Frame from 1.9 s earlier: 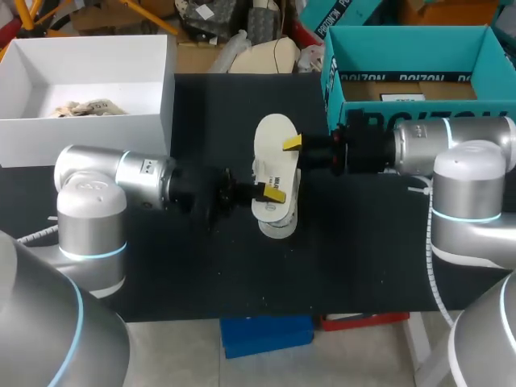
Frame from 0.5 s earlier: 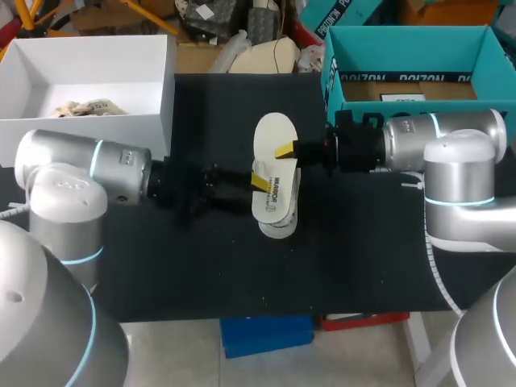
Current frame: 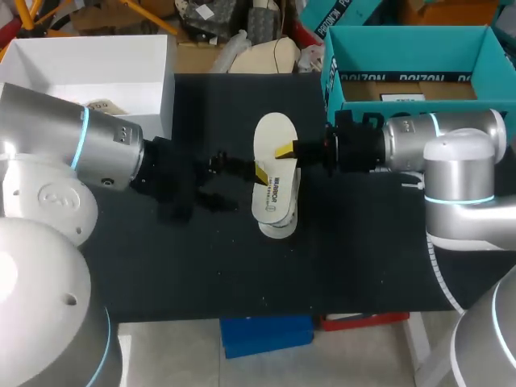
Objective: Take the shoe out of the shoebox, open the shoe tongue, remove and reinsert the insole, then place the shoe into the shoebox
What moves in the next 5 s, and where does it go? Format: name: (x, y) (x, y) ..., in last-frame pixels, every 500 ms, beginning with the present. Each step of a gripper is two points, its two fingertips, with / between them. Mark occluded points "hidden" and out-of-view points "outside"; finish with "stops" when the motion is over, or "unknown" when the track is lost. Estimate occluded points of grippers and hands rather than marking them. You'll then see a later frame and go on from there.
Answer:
robot's left gripper: (266, 181)/(241, 205) (274, 183)/(237, 201) (295, 175)/(252, 188) (298, 170)/(251, 176) (293, 176)/(244, 177) (289, 155)/(241, 157) (297, 117)/(252, 118) (297, 110)/(254, 112) (298, 131)/(253, 133) (301, 169)/(253, 171) (287, 178)/(240, 189)

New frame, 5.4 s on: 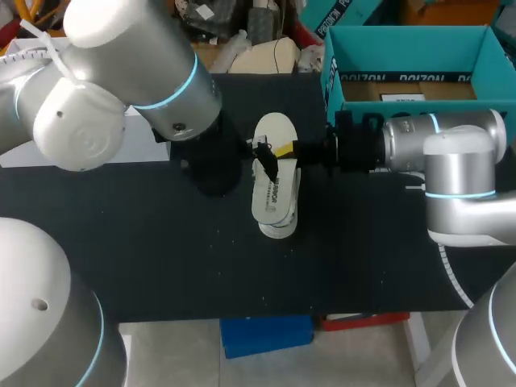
white insole: (274, 168) (274, 168) (274, 168) (274, 168) (274, 168) (274, 168) (274, 169) (274, 172) (273, 174) (264, 191) (252, 211)
robot's left gripper: (274, 180)/(230, 193) (271, 184)/(230, 202) (253, 183)/(223, 207) (239, 187)/(225, 212) (227, 188)/(227, 214) (244, 172)/(243, 195) (269, 166)/(268, 177) (280, 168)/(278, 176) (282, 175)/(282, 176) (271, 208)/(270, 210) (259, 215)/(258, 217)
robot's right gripper: (274, 156)/(274, 157) (274, 156)/(274, 157) (274, 156)/(274, 157) (274, 156)/(274, 157) (274, 156)/(274, 157) (274, 156)/(274, 157) (274, 156)/(274, 157) (274, 156)/(274, 157) (277, 155)/(281, 165) (289, 159)/(311, 175) (294, 163)/(319, 178)

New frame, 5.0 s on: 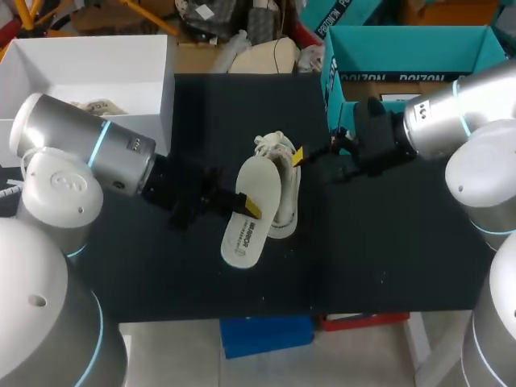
white insole: (252, 211) (253, 227) (252, 234) (258, 230) (267, 215) (274, 198) (276, 197) (277, 197) (277, 196) (278, 192) (279, 187)
robot's left gripper: (259, 215)/(258, 217) (258, 233)/(257, 235) (257, 240)/(256, 242) (263, 237)/(261, 238) (273, 221)/(271, 223) (280, 203)/(278, 205) (296, 190)/(279, 204) (287, 211)/(271, 226) (273, 221)/(271, 222) (278, 209)/(276, 210) (278, 198)/(276, 200)
robot's right gripper: (294, 163)/(319, 178) (293, 179)/(321, 187) (303, 193)/(333, 194) stops

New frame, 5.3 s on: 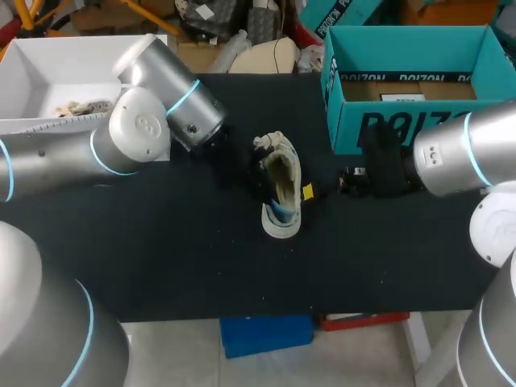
robot's left gripper: (280, 202)/(279, 203) (285, 215)/(277, 219) (288, 192)/(255, 207) (264, 209)/(257, 211) (273, 206)/(273, 206) (275, 209)/(275, 209) (281, 213)/(281, 213) (277, 189)/(271, 190) (266, 171)/(235, 176) (270, 177)/(239, 182) (273, 182)/(250, 185)

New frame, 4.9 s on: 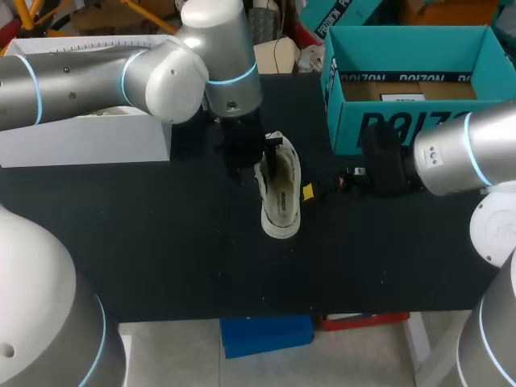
white insole: (279, 187) (279, 187) (279, 187) (279, 187) (280, 178) (283, 135) (259, 96) (206, 76) (182, 71) (175, 64) (143, 32)
black and white sneaker: (279, 184) (278, 184) (278, 184) (278, 184) (279, 175) (282, 131) (256, 90) (203, 71) (178, 67) (172, 61) (136, 31)
robot's left gripper: (273, 180)/(246, 183) (265, 184)/(261, 184) (264, 184)/(262, 184) (264, 184)/(262, 184) (265, 181)/(263, 181) (270, 137)/(269, 138) (243, 96)/(242, 97) (195, 78)/(194, 80) (168, 76)/(168, 77) (171, 79)/(170, 81) (133, 39)/(133, 41)

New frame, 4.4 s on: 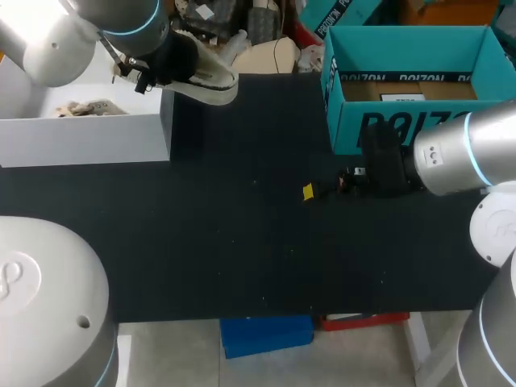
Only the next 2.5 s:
white insole: (183, 73) (143, 32) hidden hidden hidden hidden
black and white sneaker: (180, 69) (141, 29) (114, 39) (86, 50) (97, 66) (105, 89)
robot's left gripper: (170, 77)/(169, 79) (140, 40)/(140, 41) (102, 45)/(102, 47) (82, 58)/(82, 60) (100, 73)/(100, 74) (108, 91)/(108, 92)

